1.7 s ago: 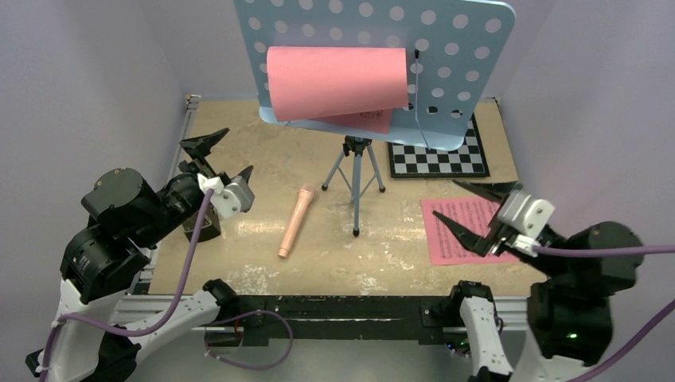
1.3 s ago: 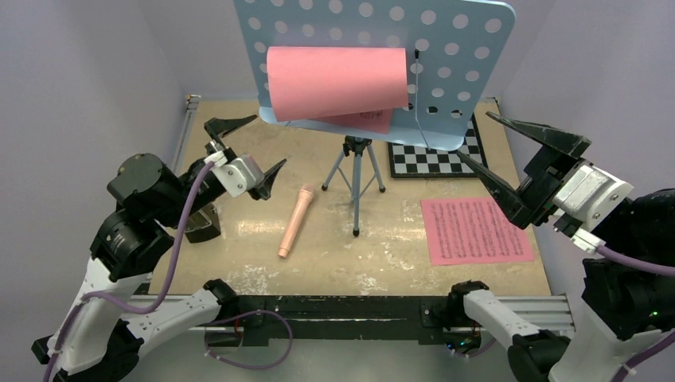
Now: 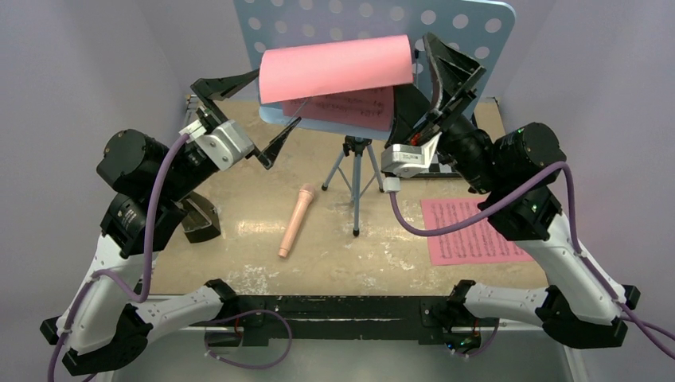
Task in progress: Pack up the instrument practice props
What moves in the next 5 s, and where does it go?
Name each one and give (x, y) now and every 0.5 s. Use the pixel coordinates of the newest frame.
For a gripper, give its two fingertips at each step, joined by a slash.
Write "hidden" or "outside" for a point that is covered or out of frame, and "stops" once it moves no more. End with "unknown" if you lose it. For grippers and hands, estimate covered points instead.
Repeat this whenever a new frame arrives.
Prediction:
pink sheet music page: (336, 80) (333, 80) (332, 79) (331, 79) (330, 76) (332, 66) (335, 59) (335, 59) (335, 57) (333, 39) (362, 22)
robot's left gripper: (262, 69)/(298, 114) (268, 56)/(305, 101) (256, 58)/(295, 103) (259, 60)/(297, 106) (258, 66)/(295, 112) (279, 100)/(304, 144) (312, 95)/(333, 134) (308, 89)/(331, 128) (315, 86)/(338, 125) (319, 93)/(337, 125) (295, 84)/(322, 123)
robot's right gripper: (394, 71)/(424, 37) (395, 94)/(422, 65) (351, 83)/(370, 57) (370, 74)/(377, 67) (357, 59)/(357, 59) (361, 17)/(361, 17) (361, 17)/(361, 17) (362, 17)/(362, 17) (363, 17)/(363, 17) (371, 4)/(371, 4) outside

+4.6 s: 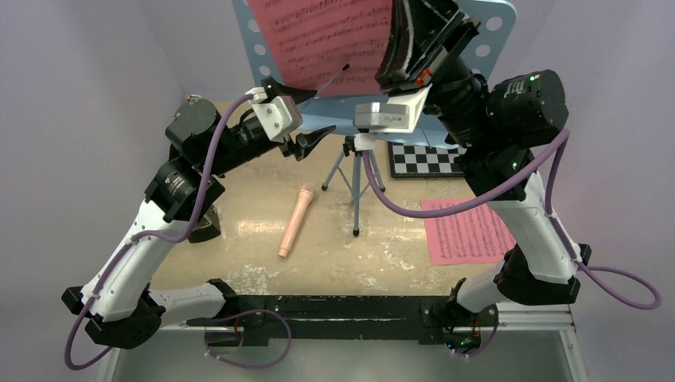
pink sheet music page: (332, 34) (374, 17) (545, 31) (533, 128) (489, 206) (450, 249) (421, 251) (426, 235) (438, 225) (458, 226) (463, 228)
robot's left gripper: (317, 93)/(334, 124) (283, 77)/(314, 115) (280, 86)/(310, 125) (284, 95)/(311, 135) (286, 102)/(312, 140) (291, 101)/(316, 139) stops
robot's right gripper: outside outside outside (596, 84)/(596, 84) (494, 185)/(494, 185) (458, 216)/(458, 216) (429, 213)/(429, 213) (458, 205)/(458, 205) (487, 208)/(487, 208) (503, 209)/(503, 209) (512, 216)/(512, 216)

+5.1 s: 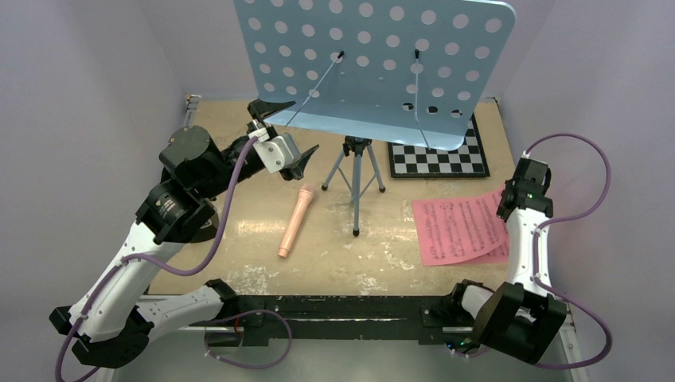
robot's left gripper: (294, 102)/(317, 142) (294, 104)/(316, 144) (292, 107)/(315, 148) (303, 139)/(315, 175) (328, 156)/(327, 183) (351, 155)/(346, 171) (352, 146)/(347, 159) (346, 147)/(342, 161) (340, 144)/(335, 158) (341, 139)/(336, 153) (343, 128)/(340, 141)
robot's right gripper: (512, 216)/(512, 216) (524, 221)/(524, 221) (515, 211)/(533, 216) (480, 186)/(510, 188) (445, 200)/(472, 186) (441, 192)/(471, 169) (421, 220)/(439, 202) (396, 184)/(408, 170) (373, 152)/(379, 137) (361, 162)/(361, 153) (359, 159)/(360, 156)

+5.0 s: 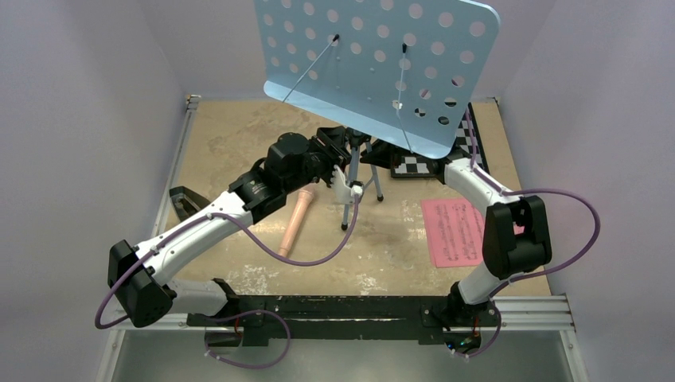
blue perforated music stand: (368, 75) (366, 80) (364, 84) (360, 86) (361, 86) (361, 85) (353, 90) (354, 89) stops
robot's left gripper: (343, 129)/(340, 141) (344, 134)/(340, 145) (342, 137)/(340, 147) (336, 143)/(339, 154) (332, 143)/(335, 164) (339, 142)/(338, 147) (337, 149)/(338, 153) (329, 150)/(339, 177) (333, 149)/(329, 170) (342, 144)/(338, 158) (339, 142)/(336, 151)

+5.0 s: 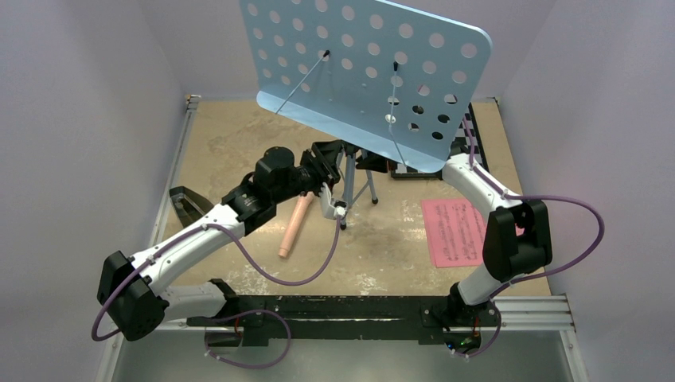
robot's left gripper: (339, 143)/(336, 152) (334, 144)/(332, 153) (336, 143)/(335, 153) (339, 142)/(338, 152) (338, 144)/(338, 153) (334, 143)/(335, 160) (330, 165)/(329, 184) (326, 144)/(329, 166) (331, 140)/(336, 158) (333, 152)/(336, 169) (328, 141)/(333, 160)

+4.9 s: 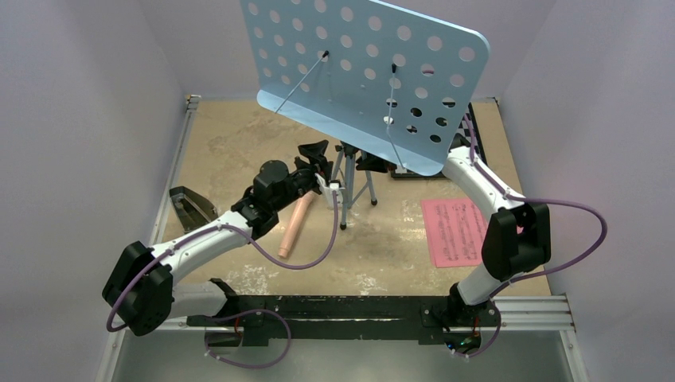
robot's left gripper: (326, 142)/(332, 161) (331, 144)/(336, 163) (336, 151)/(340, 170) (333, 152)/(335, 171) (336, 161)/(337, 180) (339, 152)/(341, 172) (337, 142)/(340, 162) (337, 141)/(340, 160) (334, 143)/(337, 162) (336, 151)/(337, 171) (334, 151)/(336, 171)

